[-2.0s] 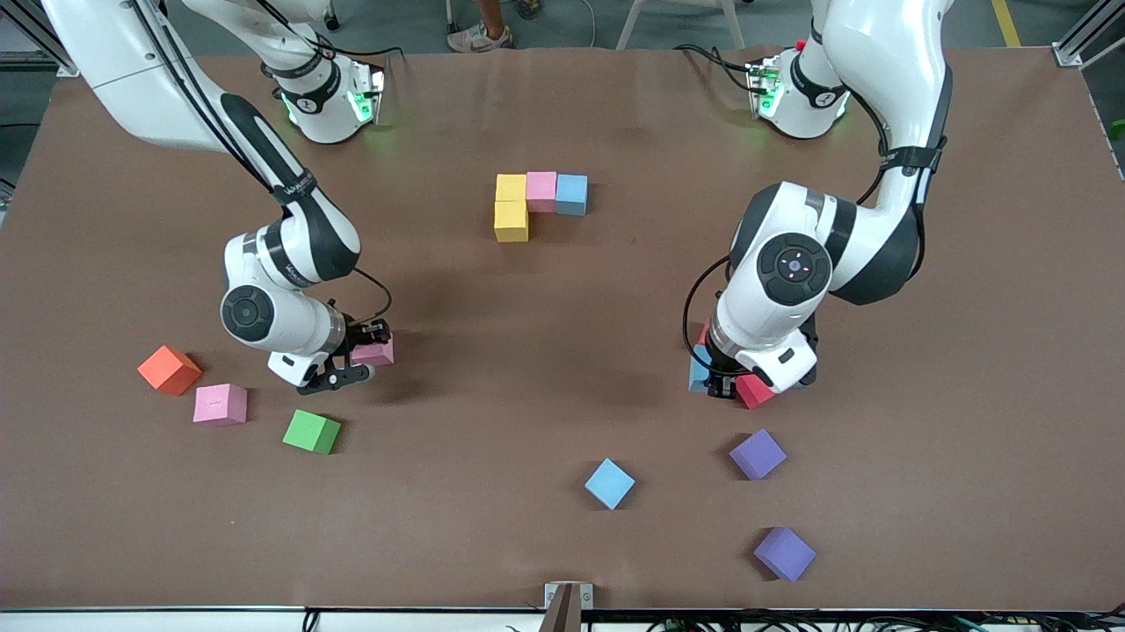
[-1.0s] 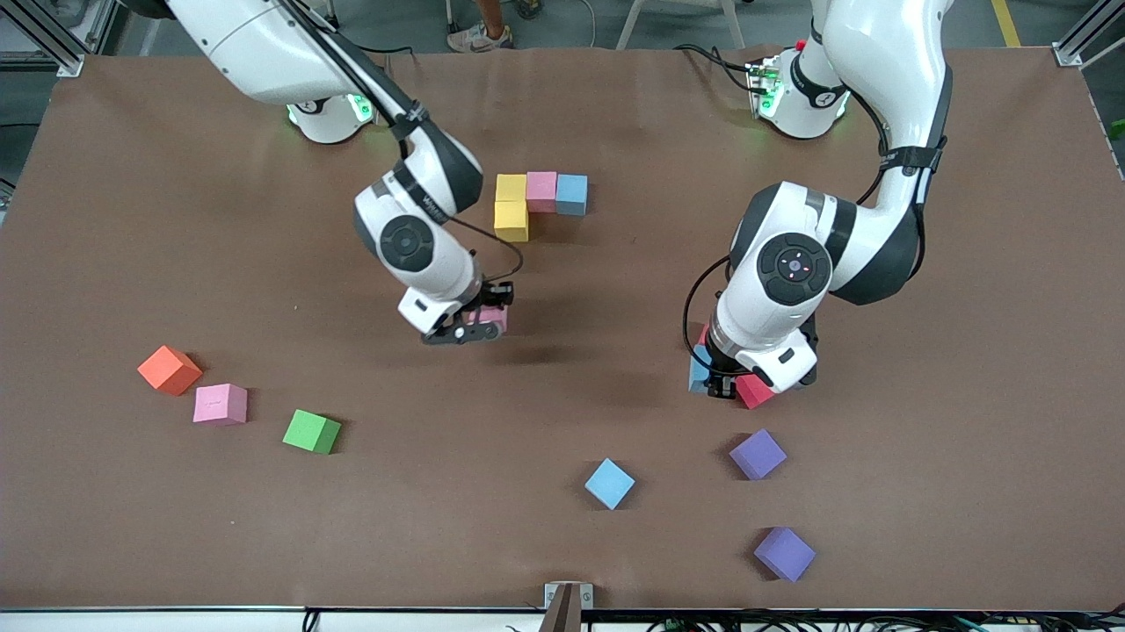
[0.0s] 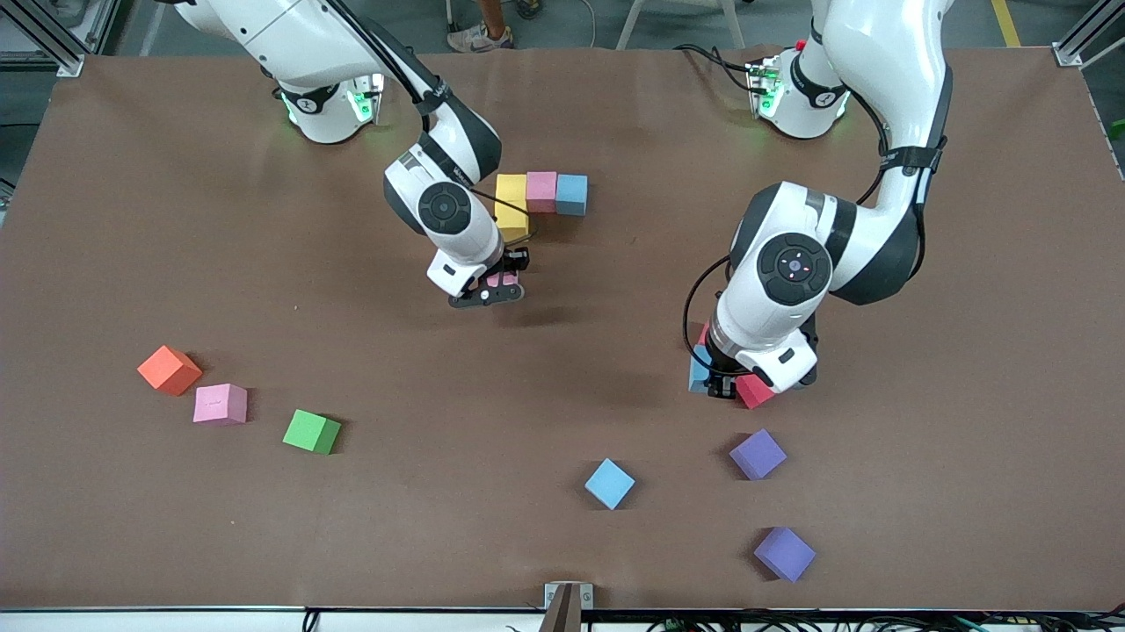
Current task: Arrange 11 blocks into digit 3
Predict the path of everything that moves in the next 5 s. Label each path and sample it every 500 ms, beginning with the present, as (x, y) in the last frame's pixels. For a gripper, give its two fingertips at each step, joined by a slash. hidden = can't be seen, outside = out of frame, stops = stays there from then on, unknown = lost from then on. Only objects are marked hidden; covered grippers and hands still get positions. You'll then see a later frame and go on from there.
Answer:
pink cube: (501, 281) (503, 273) (504, 270) (504, 267) (504, 265) (504, 265) (505, 263) stops
blue cube: (707, 369) (707, 369) (707, 369) (707, 369) (707, 369) (707, 369) (704, 367) (683, 357) (631, 331) (587, 310) (551, 290)
robot's left gripper: (710, 375)/(711, 365) (710, 375)/(711, 365) (710, 375)/(710, 365) (710, 375)/(710, 365) (710, 375)/(710, 365) (710, 374)/(710, 365) (710, 374)/(710, 365) (686, 360)/(687, 351) (630, 329)/(631, 320) (589, 314)/(589, 305) (548, 292)/(548, 284)
robot's right gripper: (490, 275)/(512, 271) (492, 265)/(514, 262) (491, 263)/(513, 259) (496, 259)/(518, 256) (494, 257)/(515, 253) (493, 257)/(515, 253) (495, 256)/(516, 252) (490, 255)/(524, 248) (488, 259)/(531, 251) (382, 314)/(430, 321) (273, 390)/(319, 402)

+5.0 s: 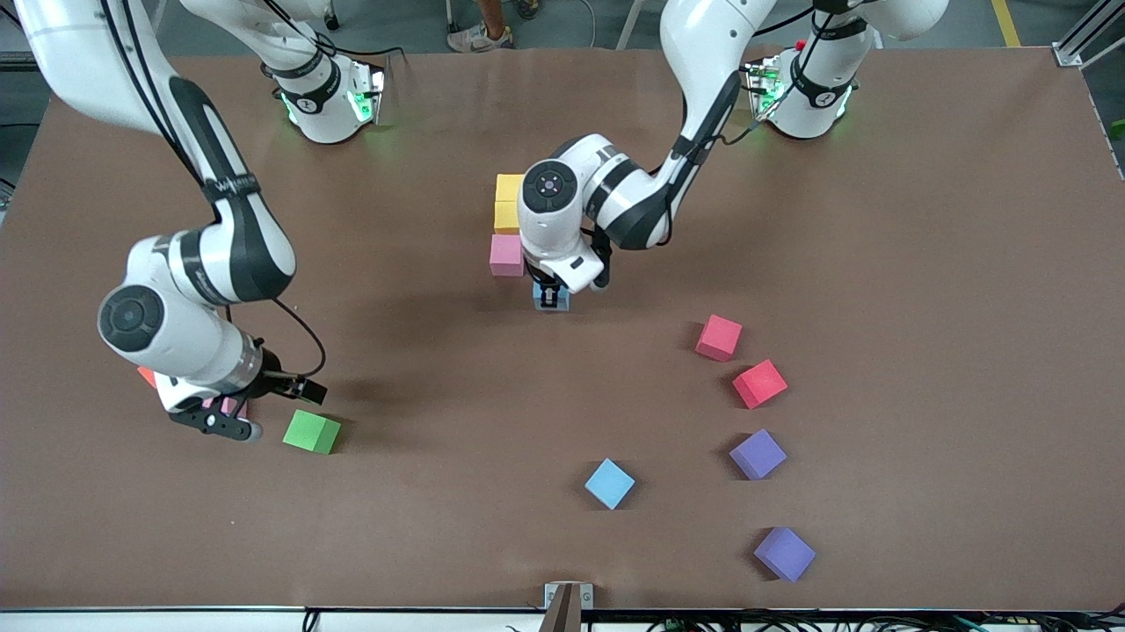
blue cube: (552, 291) (540, 281) (539, 272) (538, 264) (536, 261) (537, 258) (537, 254) (536, 250) stops
green cube: (311, 432) (311, 432) (311, 432) (311, 432) (311, 432) (311, 432) (311, 432) (312, 433) (321, 434) (352, 419) (406, 385)
robot's left gripper: (550, 294)/(551, 286) (538, 282)/(538, 274) (541, 273)/(541, 267) (535, 265)/(535, 258) (534, 263)/(535, 256) (536, 259)/(536, 252) (536, 257)/(536, 250) (534, 251)/(534, 243) (539, 259)/(540, 224) (534, 252)/(540, 210) (561, 283)/(577, 242)
robot's right gripper: (272, 386)/(319, 398) (269, 421)/(316, 426) (269, 425)/(316, 429) (274, 430)/(320, 437) (283, 431)/(329, 439) (282, 429)/(327, 437) (285, 429)/(329, 436) (295, 430)/(329, 435) (300, 433)/(328, 437) (337, 420)/(365, 421) (394, 377)/(423, 373)

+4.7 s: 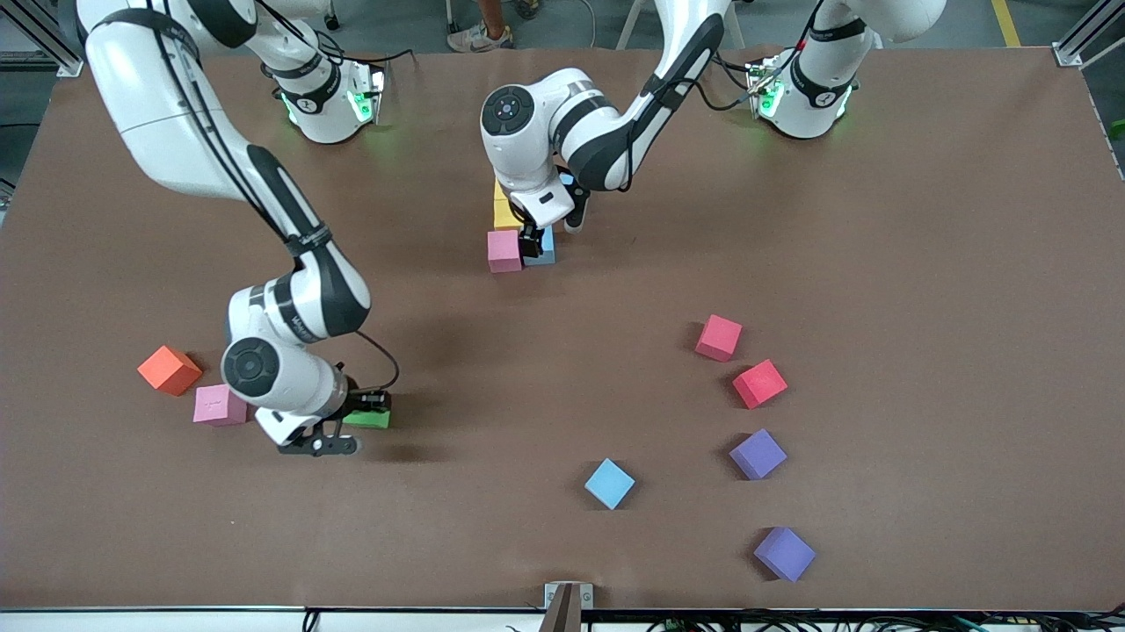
green cube: (367, 411) (428, 370) (475, 334) (495, 306) (499, 294) (502, 289) (503, 287) stops
red cube: (719, 337) (719, 337) (719, 337) (719, 337) (719, 337) (715, 336) (675, 319) (631, 295) (597, 272) (582, 260) (579, 257)
robot's left gripper: (537, 252)/(547, 211) (584, 307)/(601, 264) (670, 349)/(679, 303) (713, 363)/(726, 318) (710, 350)/(725, 308) (714, 338)/(719, 324) (674, 328)/(675, 315) (607, 290)/(606, 278) (583, 269)/(582, 258) stops
robot's right gripper: (353, 408)/(382, 407) (414, 363)/(443, 358) (471, 323)/(498, 321) (483, 306)/(509, 304) (485, 294)/(511, 293) (489, 289)/(515, 286) stops

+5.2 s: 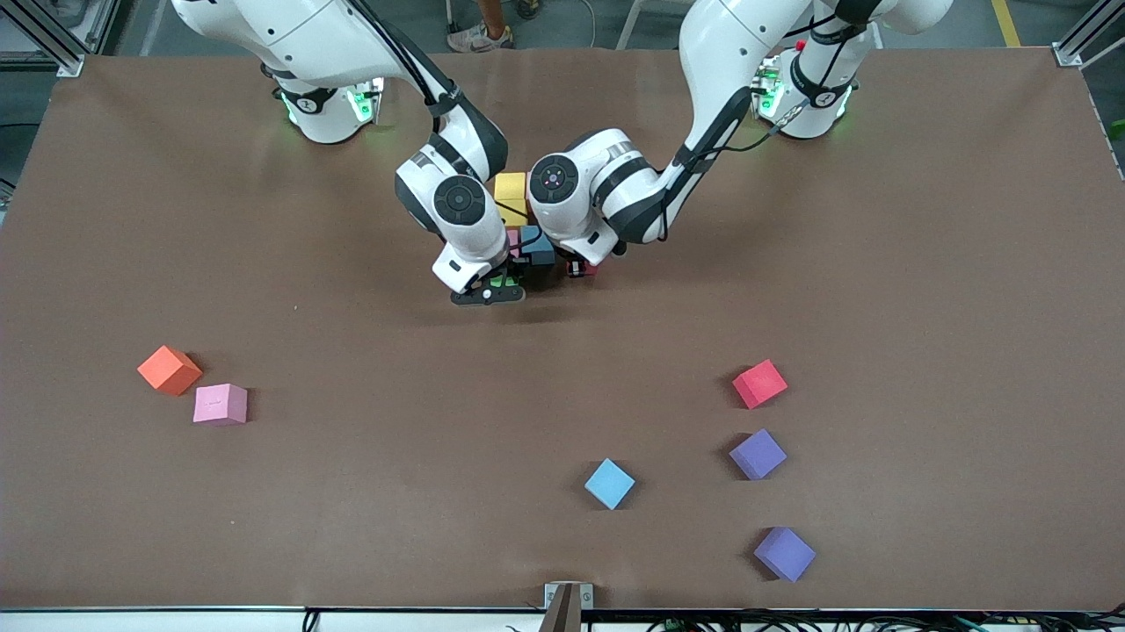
robot's right gripper: (488, 281)/(514, 279) (489, 281)/(514, 279) (489, 281)/(515, 279) (492, 279)/(518, 277) (486, 280)/(526, 276) (447, 322)/(493, 326) (311, 381)/(356, 401) (146, 392)/(194, 401) (162, 403)/(210, 403) (168, 407)/(216, 405) (172, 412)/(220, 409)

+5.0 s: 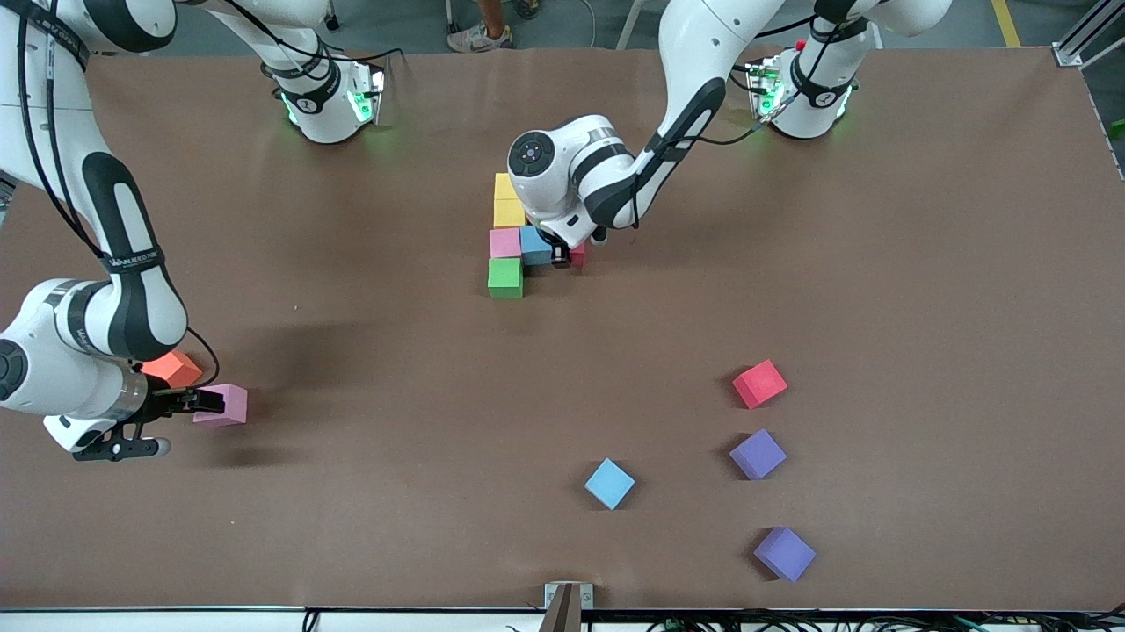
pink cube: (220, 406) (220, 406) (220, 406) (220, 405) (221, 404) (314, 399) (420, 393) (465, 368) (494, 339) (496, 327) (499, 316)
robot's left gripper: (565, 256)/(565, 241) (563, 264)/(564, 223) (583, 279)/(589, 234) (684, 364)/(687, 313) (748, 394)/(769, 344) (764, 387)/(806, 353) (744, 383)/(785, 356) (743, 387)/(783, 364) (751, 399)/(787, 377) (757, 396)/(776, 384) (757, 406)/(769, 396)
robot's right gripper: (171, 412)/(219, 408) (178, 413)/(225, 409) (185, 416)/(232, 412) (193, 419)/(236, 415) (206, 415)/(232, 412) (269, 437)/(296, 433) (401, 413)/(428, 412) (470, 374)/(496, 373) (483, 349)/(508, 347) (489, 335)/(513, 334) (485, 327)/(510, 325)

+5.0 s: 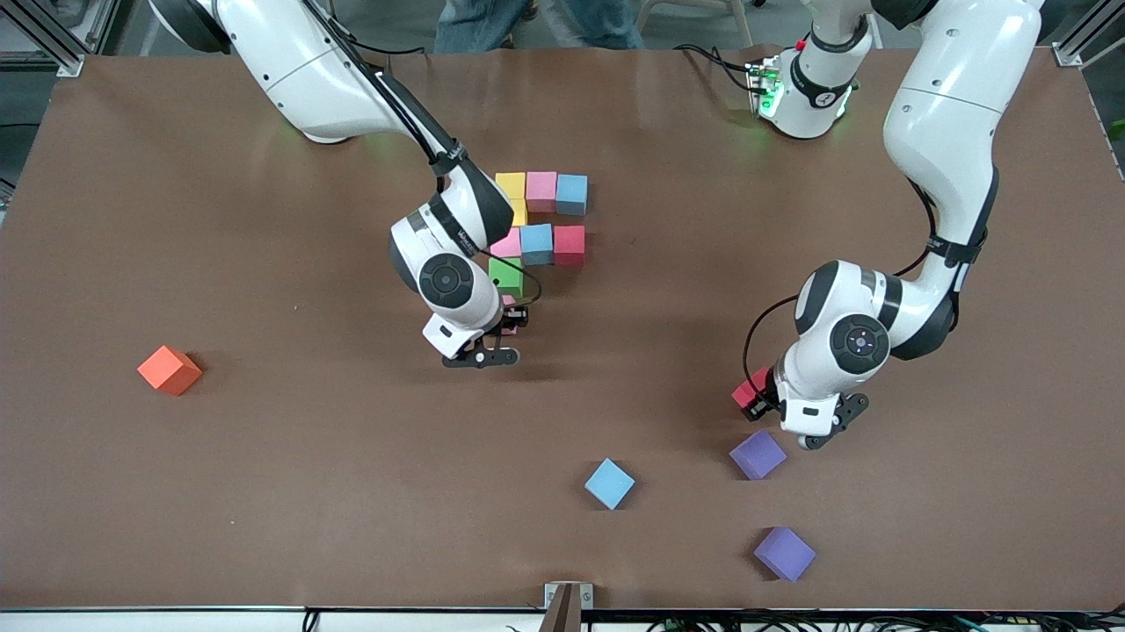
red cube: (758, 393) (743, 408) (702, 390) (663, 369) (662, 368) (660, 367) (623, 346) (583, 329) (550, 319) (543, 315) (539, 311)
robot's left gripper: (757, 407)/(768, 397) (748, 424)/(754, 409) (711, 405)/(713, 389) (666, 378)/(665, 362) (669, 379)/(668, 363) (669, 379)/(668, 363) (631, 355)/(630, 339) (591, 333)/(588, 318) (554, 326)/(552, 311) (549, 324)/(548, 310) (544, 321)/(544, 307)
robot's right gripper: (486, 327)/(511, 325) (491, 330)/(515, 328) (497, 321)/(522, 319) (492, 321)/(517, 319) (490, 321)/(515, 320) (480, 320)/(523, 318) (448, 330)/(497, 331) (279, 376)/(329, 397) (73, 337)/(130, 358) (23, 306)/(83, 327) outside/(62, 312)

